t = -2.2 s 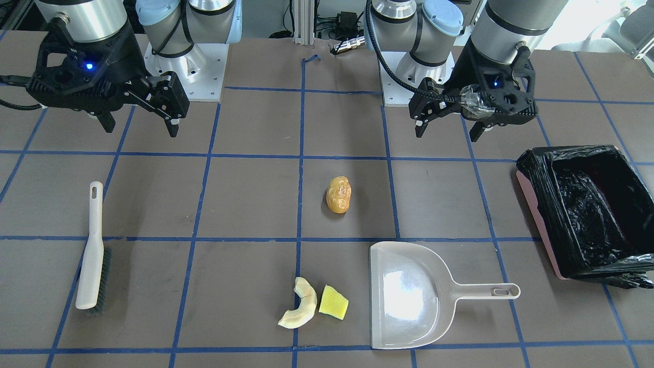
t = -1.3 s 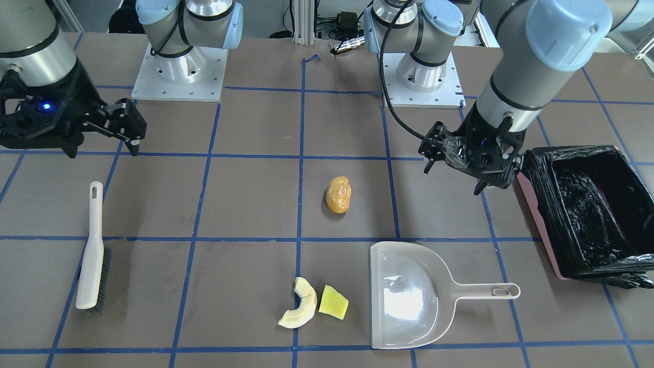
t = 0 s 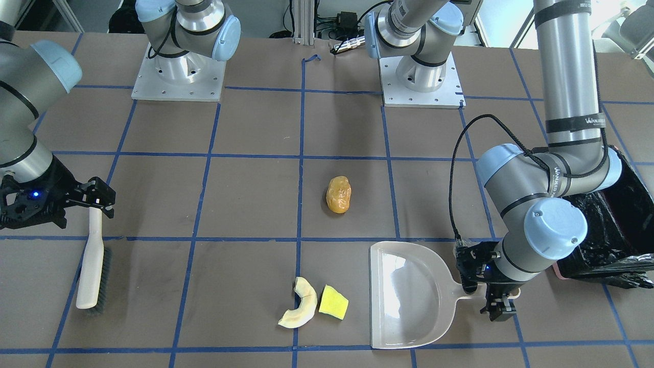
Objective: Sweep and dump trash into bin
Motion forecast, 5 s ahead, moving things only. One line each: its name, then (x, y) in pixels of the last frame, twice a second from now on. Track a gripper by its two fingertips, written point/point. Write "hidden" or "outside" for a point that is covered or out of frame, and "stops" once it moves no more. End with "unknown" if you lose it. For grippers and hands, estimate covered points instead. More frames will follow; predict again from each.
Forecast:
white hand brush: (93, 256) (93, 256) (93, 256) (93, 256) (93, 257) (95, 260) (138, 264) (180, 275) (220, 291) (261, 307) (295, 305)
pale curved peel: (300, 304) (300, 304) (300, 304) (300, 304) (300, 304) (300, 304) (300, 304) (300, 304) (300, 304) (300, 304) (315, 301)
robot's left gripper: (482, 311)/(473, 274) (484, 312)/(474, 275) (481, 306)/(473, 280) (481, 301)/(476, 287) (477, 293)/(474, 279) stops
robot's right gripper: (111, 215)/(67, 224) (109, 220)/(67, 228) (117, 211)/(84, 218) (114, 208)/(86, 213) (108, 210)/(93, 213) (108, 214)/(96, 216) (143, 216)/(131, 217) (210, 215)/(198, 215) (257, 243)/(246, 243) (275, 252)/(264, 252) (307, 252)/(296, 251)

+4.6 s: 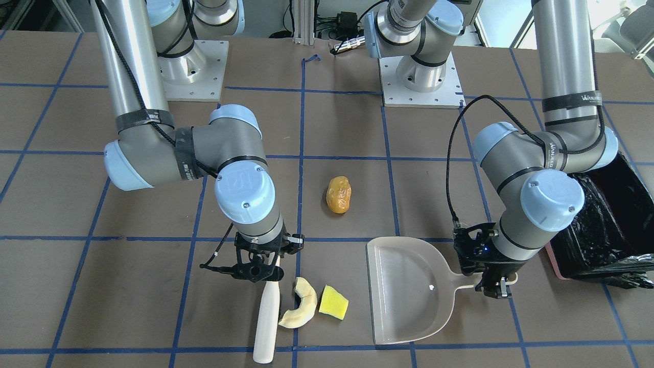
white hand brush: (269, 310) (301, 303) (334, 291) (367, 278) (357, 257) (326, 232) (308, 212) (309, 199) (310, 186) (324, 186) (331, 191)
beige plastic dustpan: (416, 289) (416, 289) (416, 289) (416, 289) (416, 273) (416, 248) (414, 227) (409, 211) (405, 195) stops
orange-brown potato: (338, 194) (338, 194) (338, 194) (338, 194) (338, 194) (338, 194) (338, 194) (338, 194) (338, 194) (346, 196) (360, 204)
pale curved peel: (300, 304) (319, 301) (350, 288) (383, 273) (394, 253) (393, 230) (391, 210) (387, 196) (383, 181) stops
yellow sponge piece: (333, 303) (347, 295) (377, 291) (409, 287) (420, 272) (420, 250) (418, 231) (413, 215) (408, 200) stops
robot's left gripper: (477, 290)/(473, 276) (476, 289)/(472, 275) (476, 289)/(472, 275) (475, 289)/(472, 275) (476, 289)/(472, 275) (479, 267)/(476, 253) (467, 221)/(464, 209) (453, 200)/(451, 189) stops
robot's right gripper: (281, 253)/(270, 252) (312, 251)/(301, 251) (348, 243)/(337, 241) (385, 232)/(374, 230) (400, 220)/(389, 218) (358, 198)/(347, 196) (310, 151)/(299, 149) (307, 139)/(297, 137) (323, 146)/(313, 144) (337, 150)/(327, 148) (372, 153)/(363, 151)

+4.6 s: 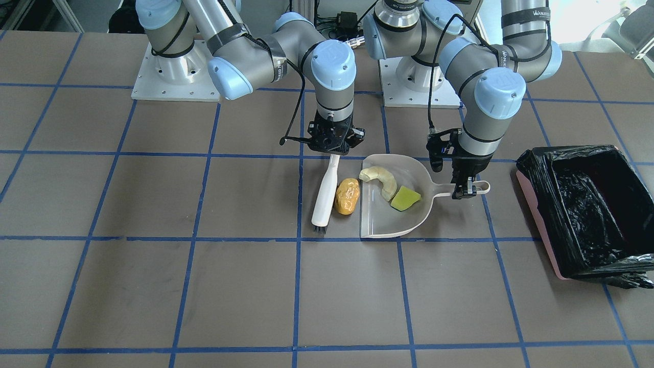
white hand brush: (327, 186) (331, 192) (336, 197) (340, 203) (245, 227) (143, 252) (101, 265) (83, 271) (74, 274) stops
beige plastic dustpan: (403, 194) (402, 197) (401, 200) (401, 203) (444, 211) (491, 219) (548, 208) (608, 189) (640, 179) hidden hidden
orange-brown potato: (347, 196) (362, 206) (377, 215) (393, 224) (447, 233) (505, 243) hidden hidden hidden hidden (586, 251)
pale curved peel: (381, 180) (380, 183) (380, 186) (379, 189) (420, 194) (464, 200) (525, 190) (593, 174) (617, 173) (596, 188) (575, 203)
yellow sponge piece: (406, 198) (406, 201) (406, 204) (407, 206) (452, 211) (500, 216) hidden hidden hidden hidden hidden
robot's left gripper: (454, 198)/(452, 187) (453, 199)/(451, 189) (454, 202)/(452, 191) (454, 204)/(451, 193) (463, 213)/(458, 202) (539, 212)/(529, 200) (619, 188)/(606, 177) outside outside outside outside
robot's right gripper: (342, 150)/(332, 148) (380, 153)/(371, 151) (385, 152)/(375, 150) (355, 162)/(345, 160) (284, 164)/(272, 163) (168, 200)/(156, 199) (94, 225)/(82, 224) (85, 233)/(73, 233) (91, 224)/(79, 225) stops

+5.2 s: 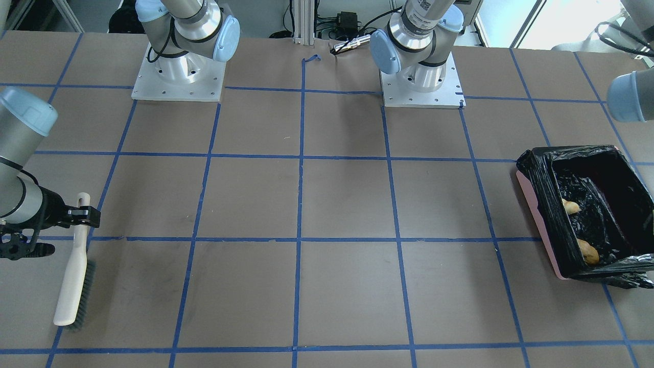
beige plastic dustpan: hidden hidden hidden (572, 320) (526, 312) (477, 303) (427, 294) (420, 292) stops
robot's left gripper: outside outside outside outside (541, 306)/(533, 291) (495, 300)/(490, 285) (485, 300)/(481, 285) (483, 297)/(480, 283) (480, 296)/(477, 282) (481, 302)/(472, 270) (469, 263)/(446, 229)
robot's right gripper: (97, 223)/(71, 224) (101, 223)/(68, 224) (105, 223)/(69, 223) (101, 225)/(62, 226) (88, 222)/(40, 223) (146, 197)/(94, 198) (196, 153)/(144, 156) (199, 146)/(147, 149) (196, 149)/(143, 152) stops

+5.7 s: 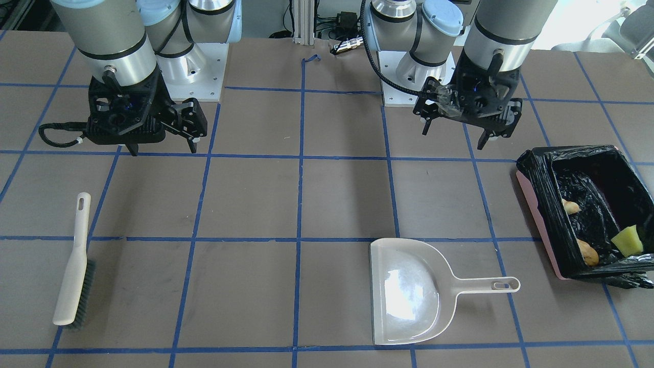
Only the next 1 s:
robot's left gripper: (476, 148)/(426, 134) (481, 131)/(431, 134) (481, 133)/(432, 135)

